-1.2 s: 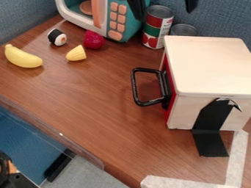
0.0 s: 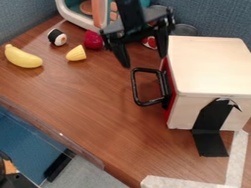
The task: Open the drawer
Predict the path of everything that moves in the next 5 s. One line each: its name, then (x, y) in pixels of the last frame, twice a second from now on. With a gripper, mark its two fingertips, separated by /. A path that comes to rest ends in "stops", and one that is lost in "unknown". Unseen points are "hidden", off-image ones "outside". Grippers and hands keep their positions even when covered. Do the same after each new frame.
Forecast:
wooden drawer with red front: (192, 88) (192, 88) (192, 88) (192, 88) (190, 88) (186, 87) (182, 87) (172, 86) (162, 86) (152, 85) (143, 85)
black robot gripper: (128, 67)/(163, 57) (124, 77)/(158, 70) (121, 85)/(152, 78) (116, 94)/(146, 88) (114, 98)/(140, 93) (117, 96)/(134, 94) (119, 95)/(129, 94) (108, 94)/(118, 93) (97, 93)/(107, 92) (89, 82)/(104, 80) (83, 66)/(107, 60)

